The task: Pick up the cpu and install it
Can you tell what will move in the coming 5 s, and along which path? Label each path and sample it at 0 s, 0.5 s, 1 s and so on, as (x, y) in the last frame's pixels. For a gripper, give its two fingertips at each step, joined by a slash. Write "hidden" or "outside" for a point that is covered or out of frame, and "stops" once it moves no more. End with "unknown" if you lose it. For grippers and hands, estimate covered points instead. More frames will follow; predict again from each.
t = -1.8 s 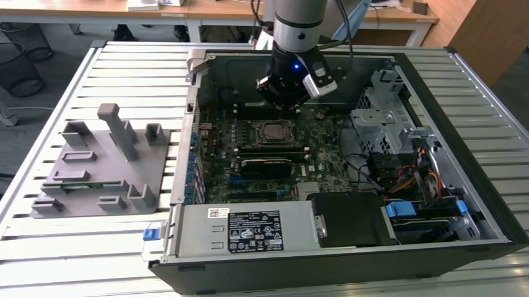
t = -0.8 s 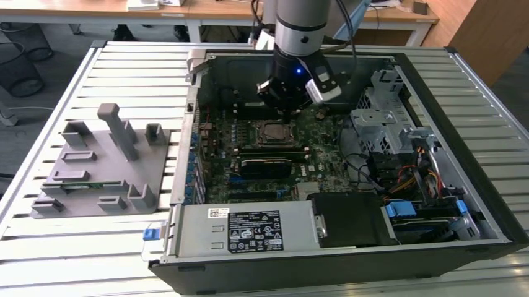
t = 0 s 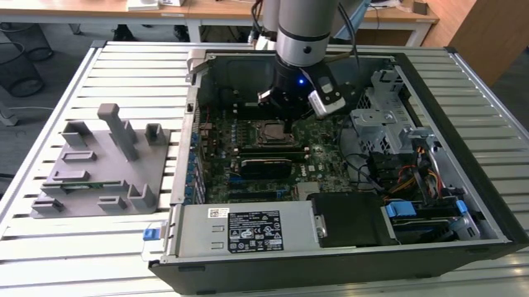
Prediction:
metal CPU socket lever: (289, 138) (288, 137) (287, 137) (286, 137) (284, 137) (281, 137) (279, 137) (277, 138) stops
gripper: (286, 134)/(286, 134) (285, 133)/(285, 133) (284, 136)/(284, 136) (284, 140)/(283, 140) (280, 142)/(280, 142) (279, 143)/(278, 143) (275, 144)/(275, 144) (271, 145)/(270, 145) (270, 146)/(270, 146) stops

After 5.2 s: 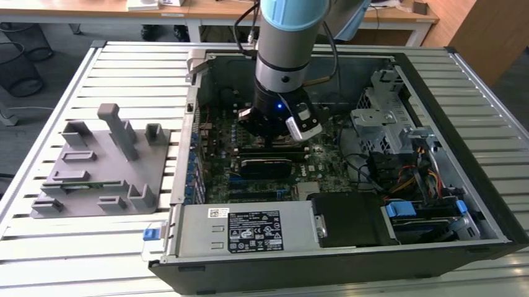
gripper: (267, 148)/(266, 148) (266, 149)/(266, 149) (266, 150)/(266, 150) (265, 150)/(265, 150) (264, 150)/(263, 150) (262, 151)/(262, 151) (260, 151)/(260, 151) (258, 151)/(258, 151) stops

